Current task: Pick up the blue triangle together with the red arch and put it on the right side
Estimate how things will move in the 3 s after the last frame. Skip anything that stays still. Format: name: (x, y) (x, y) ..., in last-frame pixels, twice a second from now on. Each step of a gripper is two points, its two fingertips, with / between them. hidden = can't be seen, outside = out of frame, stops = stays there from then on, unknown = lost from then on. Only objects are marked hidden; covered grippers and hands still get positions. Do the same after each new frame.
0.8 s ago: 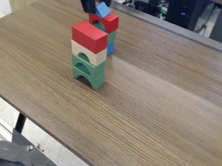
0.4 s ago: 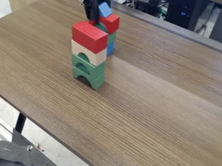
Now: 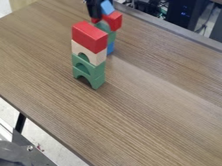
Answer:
blue triangle block: (106, 8) hidden (209, 1) (205, 32) (202, 61) (200, 75) (202, 81)
red arch block: (107, 20) hidden (207, 12) (204, 46) (201, 74) (199, 87) (200, 91)
black robot gripper: (96, 18)/(106, 12) outside (193, 8)/(205, 2) (190, 44)/(202, 36) (188, 73)/(199, 65) (188, 86)/(198, 78) (190, 88)/(202, 79)

